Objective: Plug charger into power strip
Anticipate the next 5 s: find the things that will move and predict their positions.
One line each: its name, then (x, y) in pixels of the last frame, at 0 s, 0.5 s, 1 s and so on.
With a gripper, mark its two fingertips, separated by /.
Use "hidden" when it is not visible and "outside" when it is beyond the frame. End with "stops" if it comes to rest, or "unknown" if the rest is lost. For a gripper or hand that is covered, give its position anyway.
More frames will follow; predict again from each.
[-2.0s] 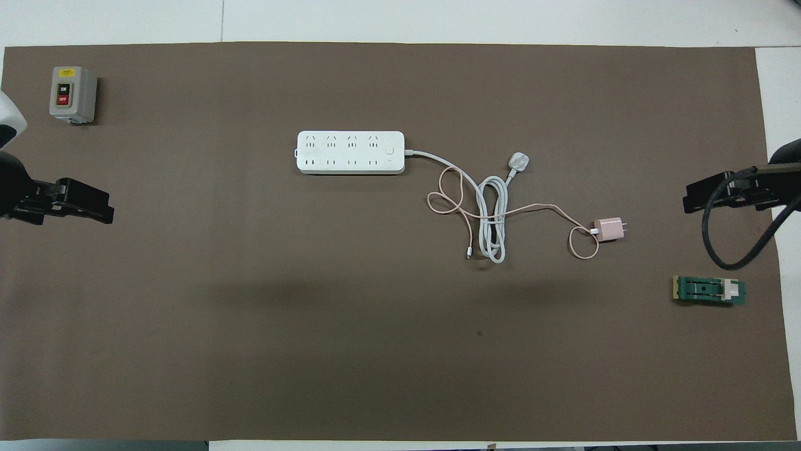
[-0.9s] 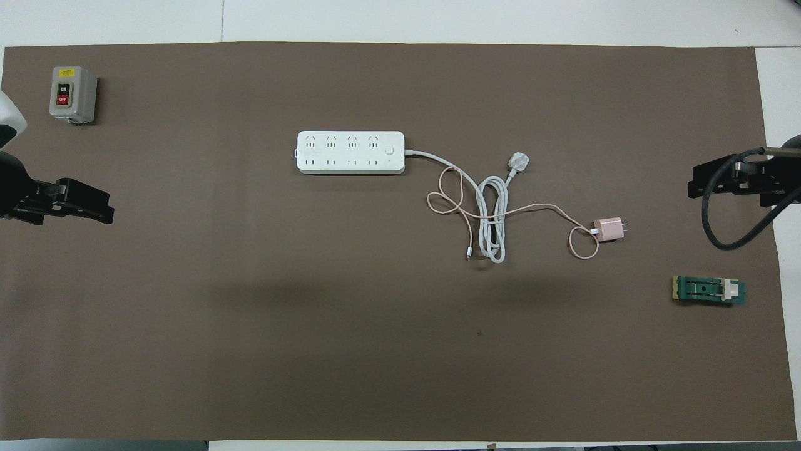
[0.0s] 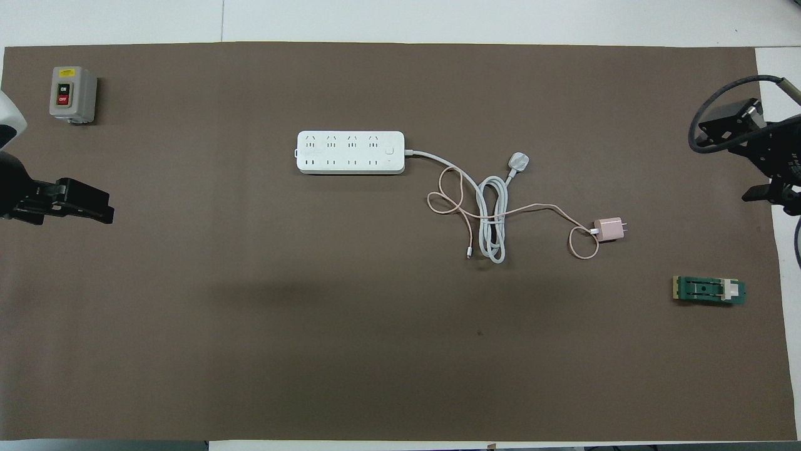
robot's right gripper: (741, 197)/(696, 147) (726, 204)/(697, 145) (697, 210)/(672, 155) (679, 201)/(660, 150) (667, 201)/(654, 151) (647, 219)/(637, 172) (632, 233)/(624, 187) (629, 239)/(620, 195) (624, 245)/(615, 201) (621, 245)/(612, 203) (620, 249)/(610, 207)

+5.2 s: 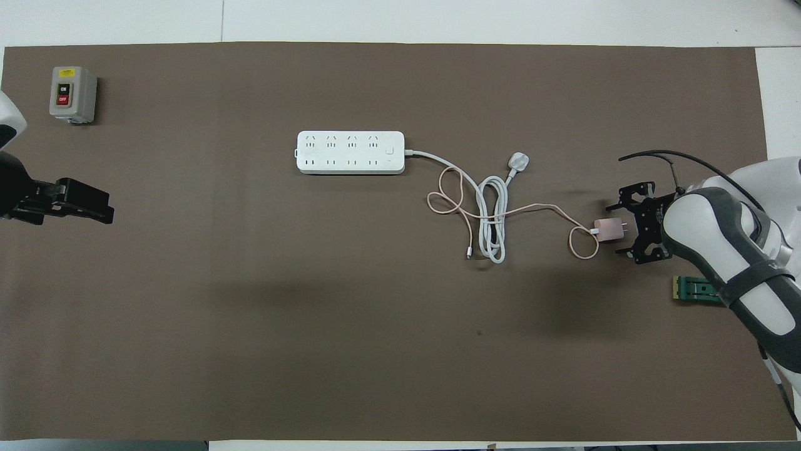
pink charger with cable: (609, 229) (609, 229) (611, 229) (612, 225) (600, 191) (534, 143) (470, 150) (409, 160) (392, 161) (379, 163) (363, 170)
robot's left gripper: (106, 216)/(40, 218) (106, 216)/(40, 218) (106, 216)/(40, 218) (106, 216)/(40, 218) (106, 216)/(40, 218) (106, 216)/(40, 218) (117, 217)/(51, 217) (143, 203)/(92, 209) (191, 162)/(168, 180) (228, 136)/(225, 158) (262, 114)/(274, 143)
robot's right gripper: (618, 249)/(609, 210) (608, 242)/(603, 217) (608, 240)/(603, 219) (610, 237)/(605, 216) (580, 185)/(580, 160) (527, 156)/(528, 129) (436, 173)/(435, 144) (413, 173)/(413, 145) (375, 180)/(375, 153) (382, 178)/(383, 151) (363, 186)/(364, 159)

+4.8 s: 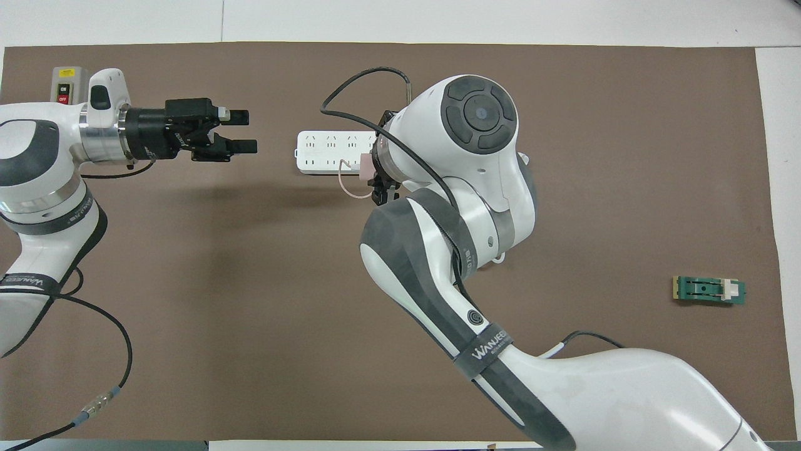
pink charger with cable: (373, 165) (348, 176) (342, 173) (339, 167) (338, 163) stops
robot's left gripper: (247, 117)/(255, 144) (279, 118)/(295, 146) (300, 132)/(316, 156) (332, 170)/(345, 180) (322, 167)/(336, 175) (321, 158)/(331, 166) (323, 156)/(331, 162) (323, 155)/(331, 162) (324, 152)/(331, 158) (328, 151)/(333, 156) (336, 153)/(339, 156)
robot's right gripper: (373, 181)/(375, 155) (349, 192)/(351, 165) (345, 191)/(347, 164) (340, 182)/(342, 154) stops

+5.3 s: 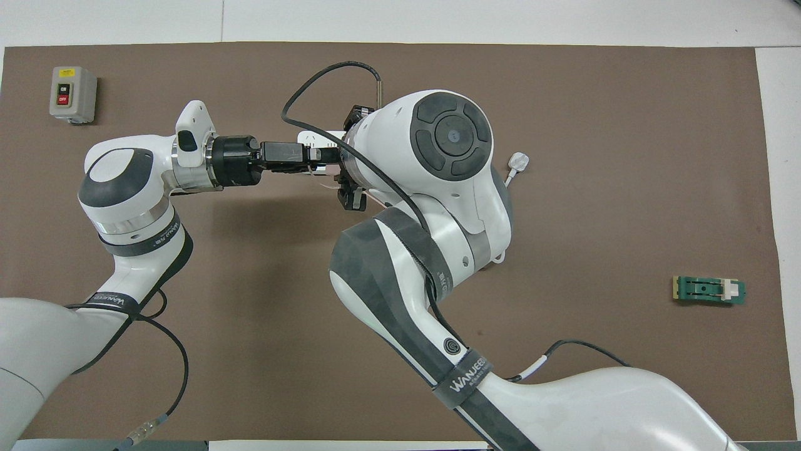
pink charger with cable: (338, 160) (340, 164) (341, 170) (321, 182) (299, 192) (297, 180) (291, 161) (333, 185) (327, 184) hidden hidden
robot's left gripper: (336, 153)/(339, 156) (339, 154)/(341, 158) (342, 166)/(342, 169) (317, 182)/(312, 178) (293, 194)/(285, 185) (311, 181)/(303, 168) (290, 167)/(285, 150) (340, 184)/(328, 176) (319, 174)/(306, 165) (293, 138)/(287, 122) (300, 138)/(295, 123)
robot's right gripper: (340, 176)/(343, 148) (342, 178)/(344, 148) (347, 182)/(355, 125) (399, 169)/(399, 109) (489, 162)/(467, 105) (596, 168)/(550, 131) (657, 181)/(595, 166) (683, 191)/(618, 186) (714, 218)/(649, 214) (727, 227)/(659, 223) (730, 223)/(662, 218)

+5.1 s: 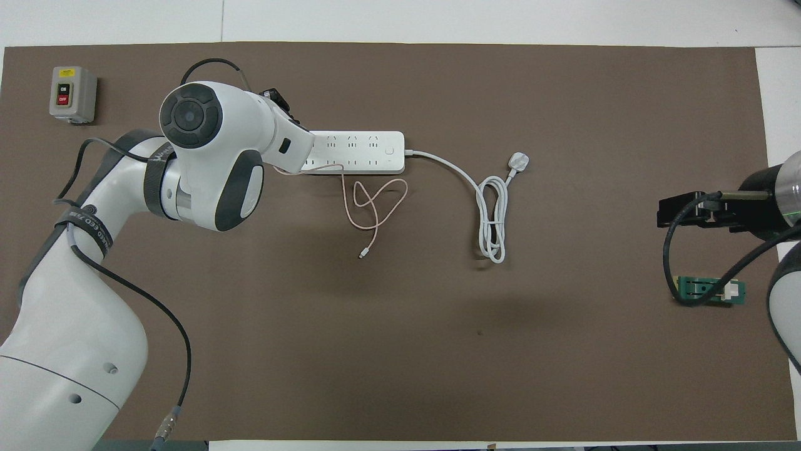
robot's left gripper: (300, 140)/(295, 125) (304, 154)/(299, 139) (310, 161)/(304, 146) (311, 168)/(306, 153) (315, 168)/(310, 153) (312, 163)/(307, 148) (306, 156)/(302, 141) (304, 152)/(300, 137) (307, 156)/(302, 141) (309, 159)/(305, 144) (310, 162)/(306, 146)
robot's right gripper: (730, 224)/(662, 219) (743, 225)/(675, 226) stops

